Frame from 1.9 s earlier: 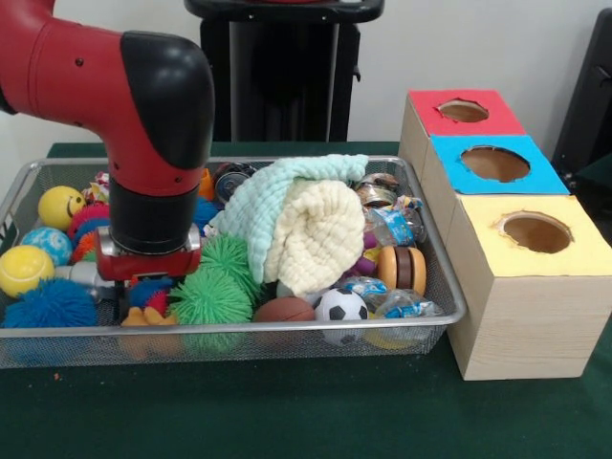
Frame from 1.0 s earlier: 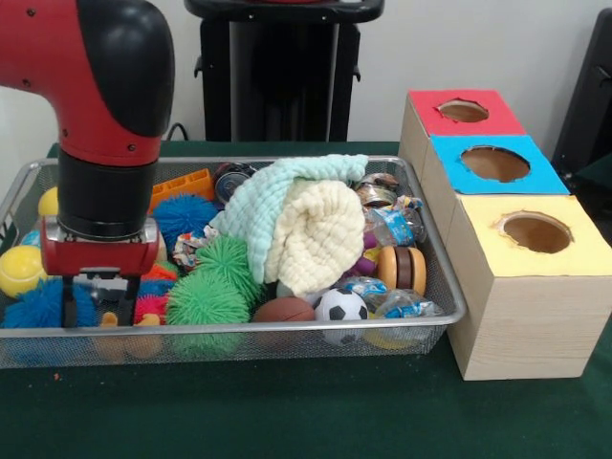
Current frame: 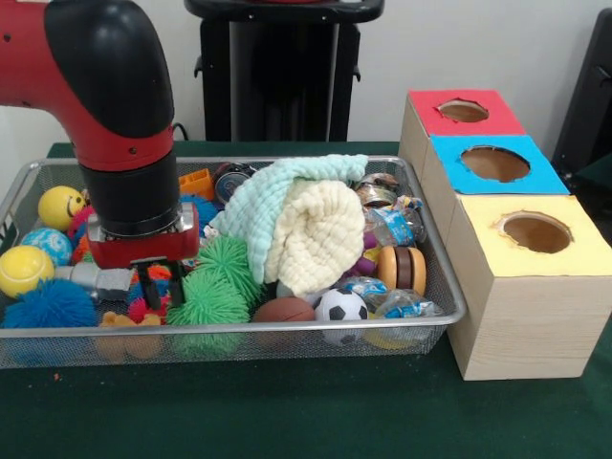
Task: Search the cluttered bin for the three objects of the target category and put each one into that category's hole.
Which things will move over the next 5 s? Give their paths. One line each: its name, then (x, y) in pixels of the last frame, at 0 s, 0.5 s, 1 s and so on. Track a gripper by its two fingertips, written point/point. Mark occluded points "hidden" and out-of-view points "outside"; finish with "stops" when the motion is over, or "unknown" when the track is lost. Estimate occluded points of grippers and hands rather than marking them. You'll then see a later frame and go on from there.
gripper: (168, 307)/(160, 309) (198, 304)/(160, 311) (176, 306)/(134, 313) (168, 310)/(124, 316) (190, 312)/(152, 319) (195, 311)/(157, 317) (154, 297)/(114, 302) (145, 301)/(105, 305) (165, 309)/(129, 314) (139, 320)/(139, 320) (142, 317)/(142, 317)

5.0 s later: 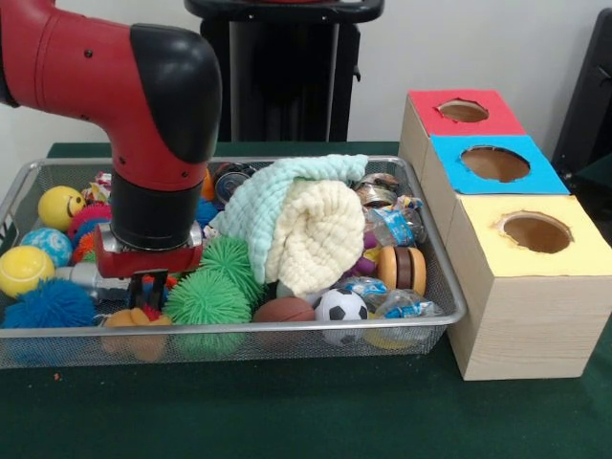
small brown teddy bear: (137, 336) (129, 339) (127, 339) (127, 339) (127, 339) (127, 339) (127, 339) (124, 341) (120, 341) (123, 336) (146, 291)
multicolored spiky caterpillar toy: (154, 284) (177, 244) (220, 180) (227, 181) stops
gripper: (142, 317)/(142, 317) (181, 250)/(181, 250) (233, 141)/(231, 141) (239, 199)/(205, 207) (180, 312)/(139, 317) (150, 329)/(105, 333) (154, 312)/(114, 316) (165, 324)/(128, 330) (155, 339)/(118, 345) (127, 342)/(127, 342) (150, 297)/(150, 297)

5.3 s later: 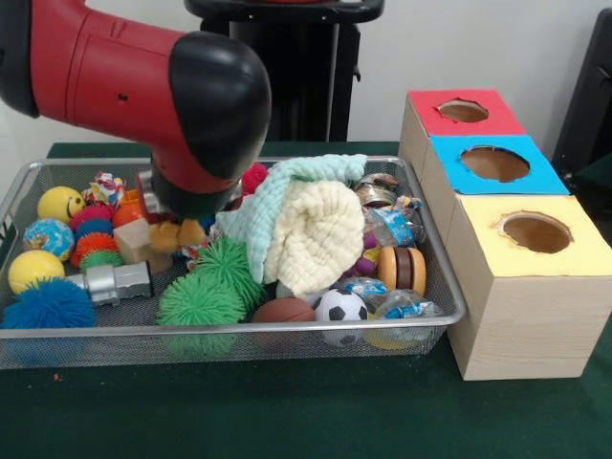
small brown teddy bear: (176, 232) (239, 192) (358, 167) (450, 143) (455, 94) (456, 71) (471, 85) (469, 118) (467, 124) (471, 98) (471, 103)
gripper: (171, 255)/(171, 255) (223, 191)/(223, 191) (327, 167)/(327, 167) (444, 148)/(444, 148) (469, 93)/(469, 93) (452, 67)/(452, 67) (483, 63)/(483, 63) (471, 121)/(471, 121) (473, 128)/(473, 128) (479, 97)/(479, 97) (478, 80)/(468, 81)

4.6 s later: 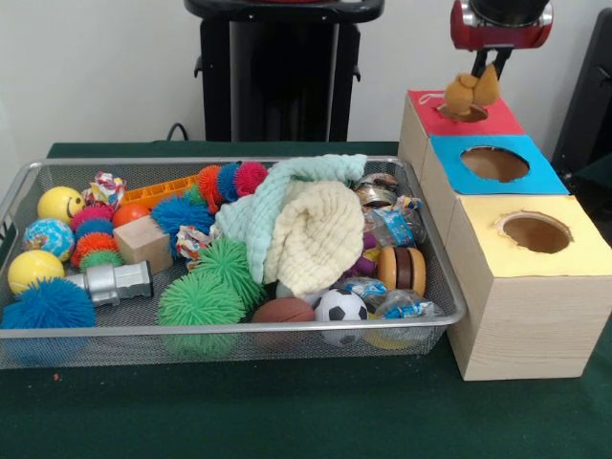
small brown teddy bear: (472, 91) (471, 106) (470, 117) stops
gripper: (479, 86)/(479, 86) (479, 84)/(448, 85) (466, 100)/(435, 100) (467, 94)/(436, 94) (492, 36)/(457, 36) (502, 42)/(462, 40) (506, 92)/(458, 86) (444, 176)/(399, 170) (427, 220)/(389, 218) (444, 191)/(408, 190) (482, 125)/(444, 125)

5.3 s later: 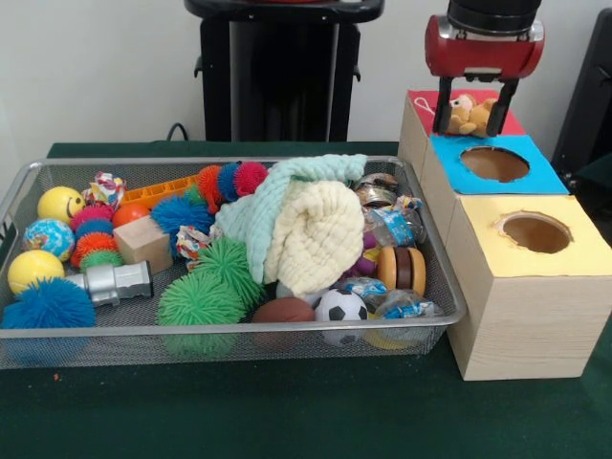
small brown teddy bear: (470, 116) (470, 116) (470, 116) (473, 115) (460, 107) (458, 106) (461, 106) stops
gripper: (480, 134)/(443, 134) (461, 149)/(426, 149) (467, 140)/(433, 140) (483, 135)/(450, 137) (474, 118)/(442, 119) (470, 116)/(439, 117) (477, 108)/(446, 110) (482, 93)/(451, 95) (487, 69)/(456, 72) (496, 68)/(463, 71) (484, 105)/(484, 105)

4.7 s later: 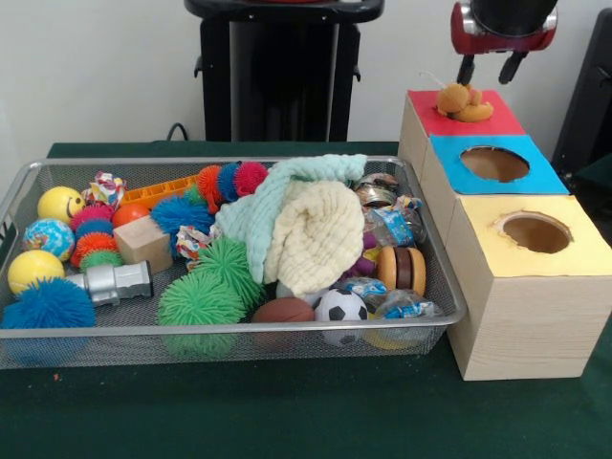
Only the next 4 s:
gripper: (494, 88)/(469, 90) (483, 106)/(483, 106) (476, 114)/(476, 114) (465, 124)/(465, 124) (460, 127)/(460, 127) (460, 110)/(460, 110) (468, 88)/(468, 88) (459, 97)/(459, 97) (461, 143)/(461, 143)

